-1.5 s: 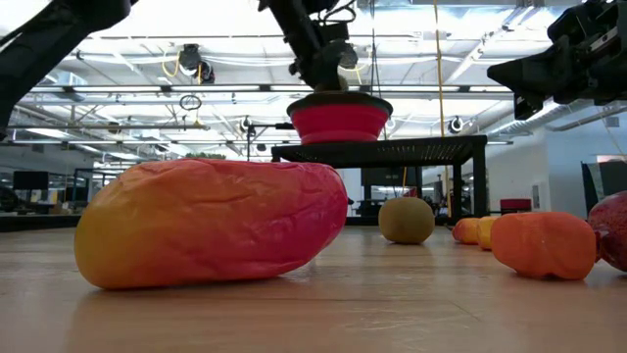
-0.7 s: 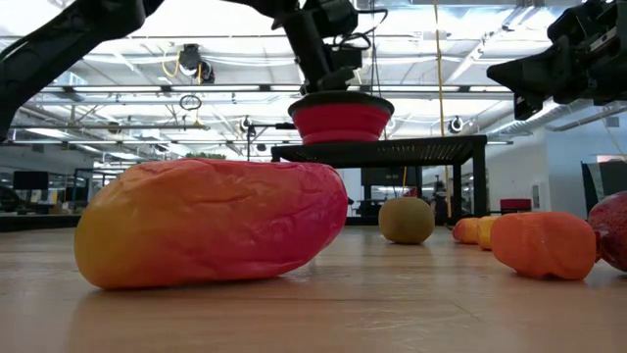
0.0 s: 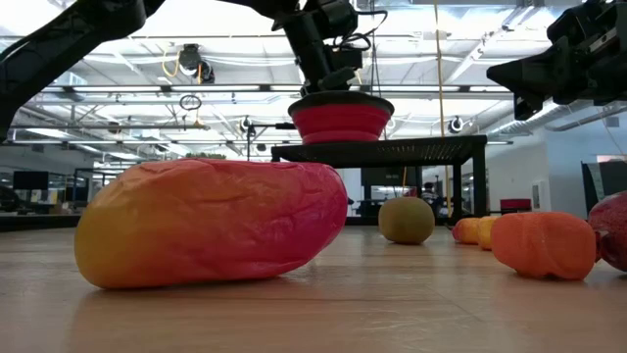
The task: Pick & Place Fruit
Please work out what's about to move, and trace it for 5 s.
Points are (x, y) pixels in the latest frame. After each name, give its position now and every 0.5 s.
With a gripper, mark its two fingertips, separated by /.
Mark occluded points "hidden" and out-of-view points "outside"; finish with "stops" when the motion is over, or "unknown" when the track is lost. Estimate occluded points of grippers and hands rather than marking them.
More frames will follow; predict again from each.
robot's left gripper: (337, 127)/(346, 128) (321, 64)/(332, 60) (319, 11)/(327, 2) (299, 1)/(299, 1) (289, 12)/(289, 12) (282, 23)/(283, 22) (227, 8)/(227, 6) outside (139, 17)/(138, 15) (121, 40)/(120, 39) (112, 61)/(111, 60)
robot's right gripper: (492, 109)/(492, 109) (492, 109)/(492, 109) (492, 109)/(492, 109) (492, 109)/(492, 109) (492, 109)/(492, 109) (492, 109)/(492, 109) (492, 109)/(492, 109) (493, 73)/(493, 73) (512, 12)/(512, 12) outside outside

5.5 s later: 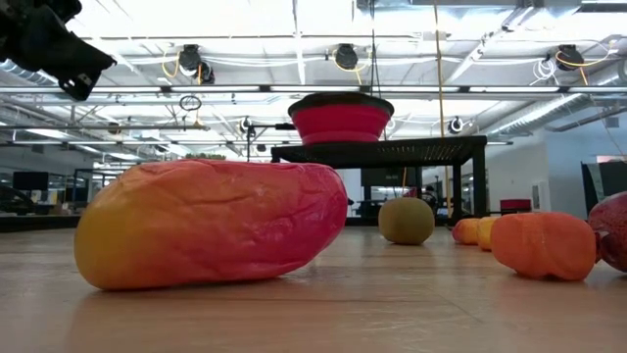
robot's left gripper: (111, 63)/(111, 62) (111, 63)/(111, 63) (112, 64)/(111, 63) (120, 68)/(118, 66) (120, 69)/(119, 67) (111, 64)/(108, 61) (112, 64)/(108, 61) (120, 69)/(117, 67) stops
robot's right gripper: outside (372, 29)/(372, 29) (404, 90)/(404, 90) (385, 80)/(385, 80) (383, 80)/(385, 83) (374, 75)/(393, 94) (373, 100)/(409, 130) (381, 144)/(420, 174) (389, 146)/(428, 178) (387, 141)/(424, 175) (382, 134)/(423, 174)

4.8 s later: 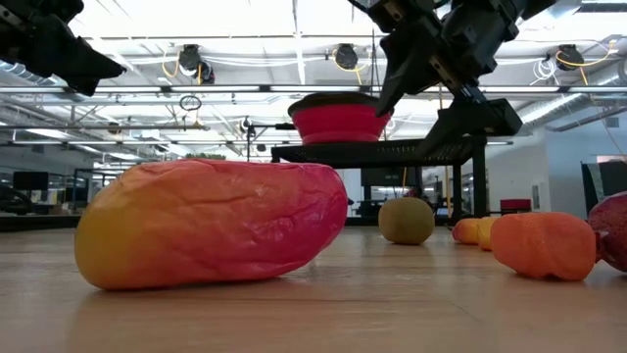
brown kiwi: (407, 221) (407, 221) (407, 221) (407, 221) (407, 221) (407, 221) (407, 221) (372, 189) hidden hidden hidden
robot's right gripper: (378, 133)/(416, 171) (375, 139)/(423, 180) (373, 145)/(425, 182) (371, 141)/(420, 179) (370, 192)/(419, 216) (370, 237)/(421, 251) (379, 242)/(419, 252) (340, 211)/(371, 235) (283, 33)/(295, 80) outside outside

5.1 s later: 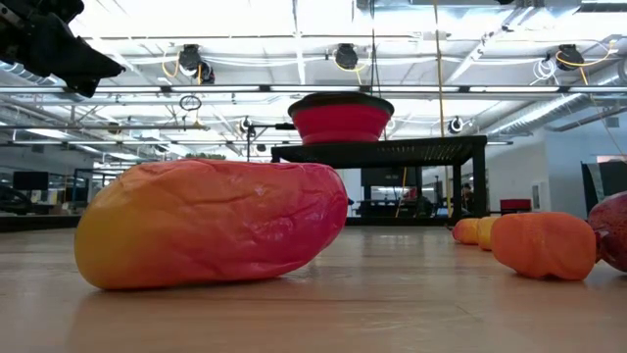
brown kiwi: hidden hidden hidden hidden (358, 32) (356, 22) (355, 10) (346, 7) (326, 19) (318, 41) (328, 64)
robot's right gripper: outside outside outside outside/(314, 4) (344, 43)/(364, 32) (344, 28)/(368, 25) (351, 3)/(373, 23) outside/(348, 17) outside/(320, 29) (316, 35)/(318, 61) (319, 60)/(329, 78)

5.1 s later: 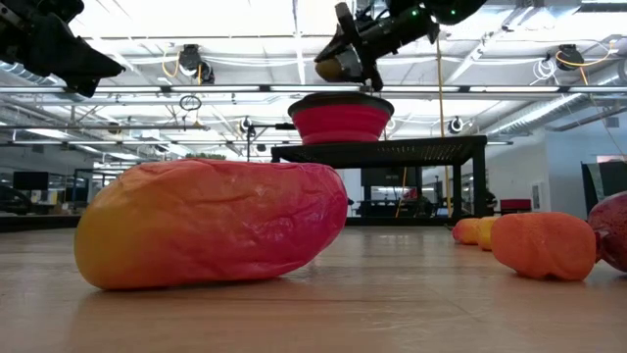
brown kiwi: (331, 68) (333, 80) (334, 91) hidden hidden hidden hidden hidden hidden hidden hidden
robot's left gripper: (121, 71)/(119, 68) (121, 71)/(119, 68) (121, 71)/(119, 69) (121, 71)/(119, 69) (121, 71)/(119, 69) (121, 71)/(119, 69) (121, 71)/(119, 69) (121, 71)/(119, 69) (121, 70)/(119, 68) (126, 53)/(124, 51) (129, 38)/(127, 36)
robot's right gripper: (321, 67)/(332, 83) (324, 82)/(335, 93) (323, 96)/(334, 104) (322, 108)/(333, 114) (324, 115)/(334, 122) (323, 115)/(334, 122) (324, 116)/(334, 122) (322, 114)/(334, 121) (324, 72)/(330, 77) (329, 40)/(329, 40) (359, 4)/(359, 4)

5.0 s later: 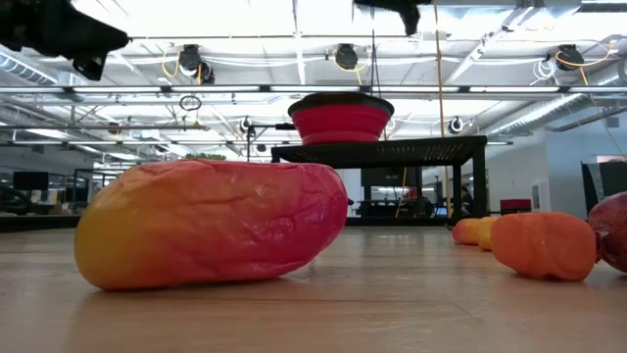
robot's left gripper: (129, 38)/(127, 36) (157, 25)/(155, 22) (218, 9)/(217, 6) outside outside (255, 38)/(260, 28) (232, 51)/(237, 40) (222, 89)/(266, 28) (230, 107)/(281, 15) (209, 197)/(247, 144) (183, 260)/(190, 255)
robot's right gripper: (359, 4)/(359, 4) (432, 17)/(432, 17) (491, 16)/(491, 16) (519, 29)/(519, 29) (528, 22)/(528, 22) stops

